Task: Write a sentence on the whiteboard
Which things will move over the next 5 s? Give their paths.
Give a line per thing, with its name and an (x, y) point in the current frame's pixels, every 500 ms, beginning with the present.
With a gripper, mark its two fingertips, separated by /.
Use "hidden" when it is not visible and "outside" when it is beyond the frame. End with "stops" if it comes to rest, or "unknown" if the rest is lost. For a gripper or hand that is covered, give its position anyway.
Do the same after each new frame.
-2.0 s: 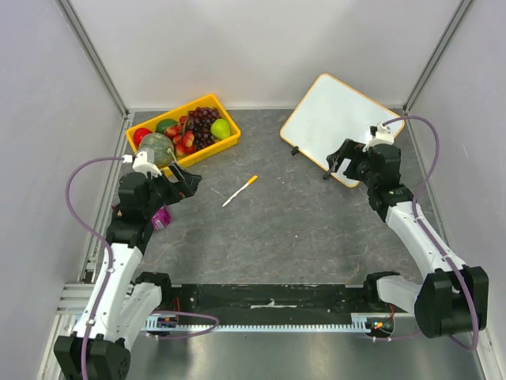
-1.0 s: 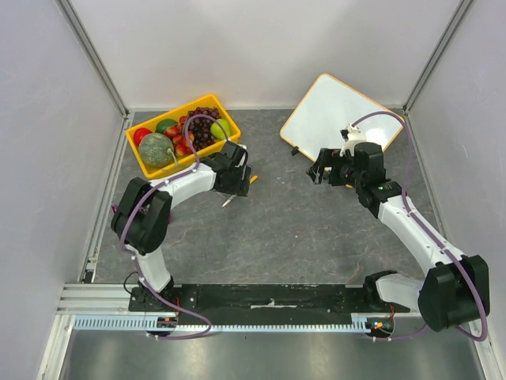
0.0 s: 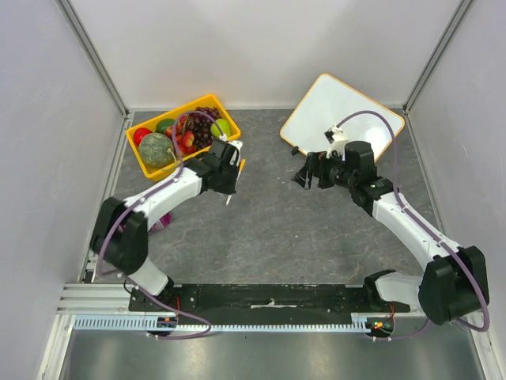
white marker with yellow cap: (236, 182) (240, 185) (245, 187) (250, 190) (254, 185) (255, 180) (257, 181) (259, 184) (259, 184) (258, 184) (258, 188)
robot's left gripper: (232, 190)/(232, 190) (237, 186)/(237, 186) (244, 195)/(244, 195) (244, 200)/(244, 200) (245, 198)/(250, 203) (248, 200)/(248, 200) (251, 205)/(251, 205) (252, 208)/(252, 208) (252, 208)/(252, 208) (252, 208)/(252, 208) (250, 212)/(250, 212)
robot's right gripper: (292, 178)/(312, 174) (258, 176)/(266, 171) (251, 181)/(253, 176) (246, 187)/(246, 187) (250, 180)/(250, 180) (253, 181)/(259, 174) (261, 191)/(257, 178) (254, 193)/(250, 186) (250, 195)/(248, 192) stops

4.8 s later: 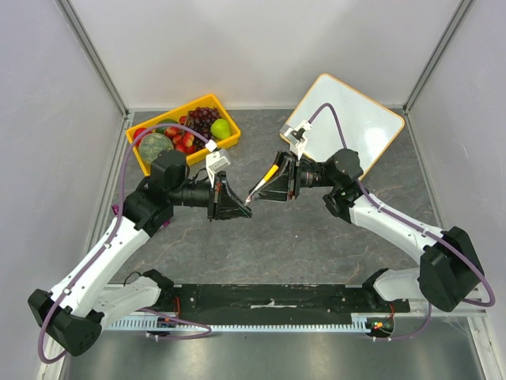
white marker with yellow cap: (259, 188) (257, 189) (277, 181) (313, 166) (320, 163) (325, 166) (327, 167) (326, 167) (323, 165) (322, 164) (318, 168)
yellow-framed whiteboard: (342, 130) (342, 130) (342, 130) (342, 130) (342, 130) (342, 130) (342, 130) (342, 130) (338, 132) (318, 145) (293, 171)
robot's left gripper: (251, 211)/(251, 212) (250, 214)/(250, 214) (246, 204)/(253, 218) (247, 197)/(262, 205) (284, 181)/(302, 186) (308, 175)/(325, 184) (314, 174)/(329, 182) (323, 175)/(333, 180) (326, 179)/(327, 179) (306, 193)/(307, 194) (289, 224)/(290, 224)
robot's right gripper: (251, 196)/(249, 192) (250, 196)/(250, 196) (260, 192)/(260, 191) (313, 165)/(313, 164) (318, 158)/(318, 158) (319, 164)/(319, 163) (320, 165)/(320, 164) (320, 164)/(320, 164) (317, 163)/(317, 163) (315, 162)/(315, 162) (312, 165)/(312, 165)

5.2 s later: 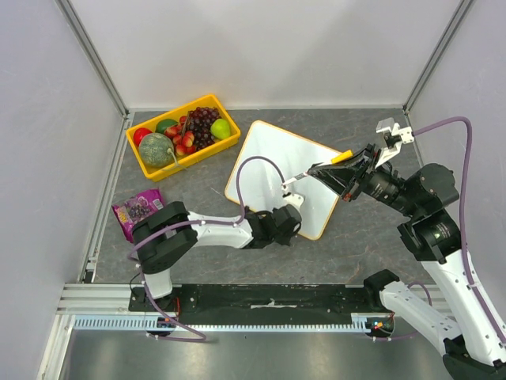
white marker with yellow cap: (316, 169) (319, 173) (319, 174) (318, 174) (314, 171) (312, 172) (310, 173) (309, 174) (309, 175) (308, 177) (315, 186)
yellow-framed whiteboard: (285, 180) (281, 202) (281, 202) (283, 204) (283, 204) (283, 204) (283, 204) (283, 204) (283, 205) (284, 208) (284, 210)
robot's left gripper: (288, 234)/(288, 234) (287, 257)/(291, 259) (295, 258)/(310, 265) (303, 257)/(319, 265) (290, 262)/(310, 273) (249, 265)/(265, 270) (250, 262)/(263, 264) (258, 257)/(260, 257) (260, 259)/(260, 259) (259, 266)/(267, 266) (252, 271)/(278, 276)
robot's right gripper: (311, 167)/(312, 167) (312, 170)/(312, 170) (313, 172)/(313, 171) (312, 171)/(312, 171) (309, 168)/(310, 168) (307, 169)/(307, 169) (306, 171)/(306, 170) (306, 172)/(306, 171) (304, 174)/(305, 174) (304, 175)/(304, 175) (308, 180)/(308, 179)

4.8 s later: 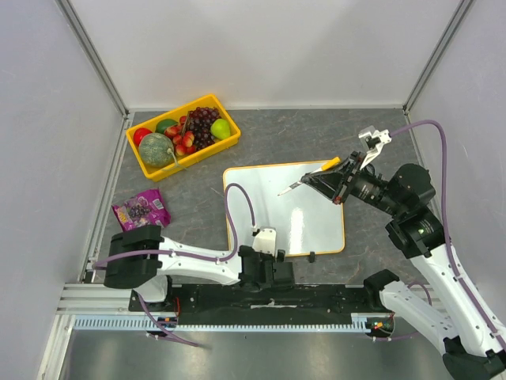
white marker with yellow cap: (308, 177) (329, 206) (330, 218) (324, 217) (325, 216) (322, 214) (318, 211) (313, 208) (310, 204) stops
robot's left gripper: (250, 270)/(275, 273) (249, 280)/(273, 289) (258, 284)/(280, 294) (272, 269)/(293, 280) (249, 209)/(269, 215) (217, 187)/(236, 186) (223, 188)/(239, 186) (222, 197)/(237, 198) (234, 196)/(243, 203) (239, 202)/(241, 203) (243, 206)/(243, 206)
robot's right gripper: (305, 176)/(305, 175) (324, 203)/(324, 203) (327, 217)/(327, 217) (320, 217)/(320, 216) (321, 214)/(321, 214) (318, 214)/(319, 214) (314, 210)/(314, 210) (309, 207)/(309, 207) (306, 204)/(306, 203) stops

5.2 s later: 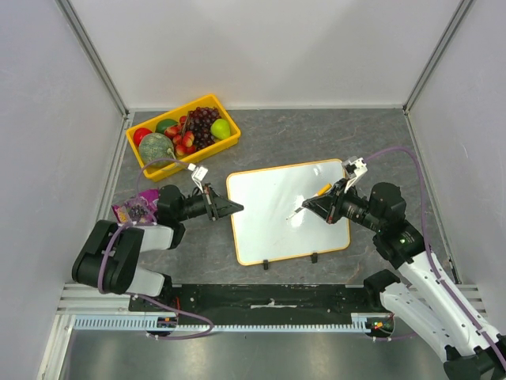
white marker with yellow cap: (308, 203) (305, 201) (290, 201) (286, 199) (286, 199) (285, 199) (285, 199) (286, 199) (284, 201) (280, 205) (274, 204)
robot's right gripper: (305, 202)/(305, 201) (302, 200)/(302, 200) (286, 200)/(286, 200) (283, 198)/(283, 198) (282, 199)/(282, 199) (282, 199)/(282, 199) (282, 199)/(282, 199) (283, 199)/(283, 199) (282, 199)/(282, 199) (277, 205)/(277, 204) (271, 204)/(271, 204)

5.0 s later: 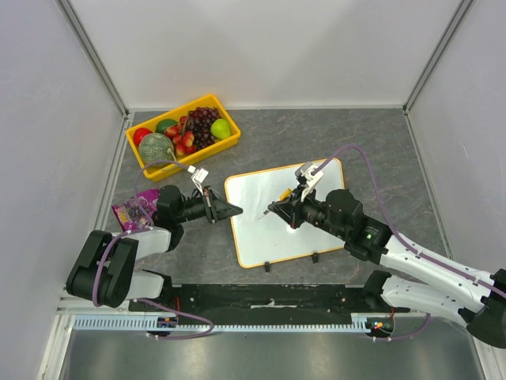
white marker with yellow cap: (274, 204) (271, 197) (274, 185) (271, 177) (276, 166) (277, 164) (275, 169) (274, 172) (271, 174) (270, 176) (271, 179)
robot's right gripper: (271, 204)/(271, 204) (268, 196)/(268, 196) (270, 185)/(270, 184) (267, 175)/(267, 175) (269, 168)/(269, 168) (274, 163)/(274, 163) (273, 167)/(274, 167) (272, 171)/(272, 171) (270, 172)/(270, 172) (268, 175)/(268, 175) (272, 179)/(272, 178)

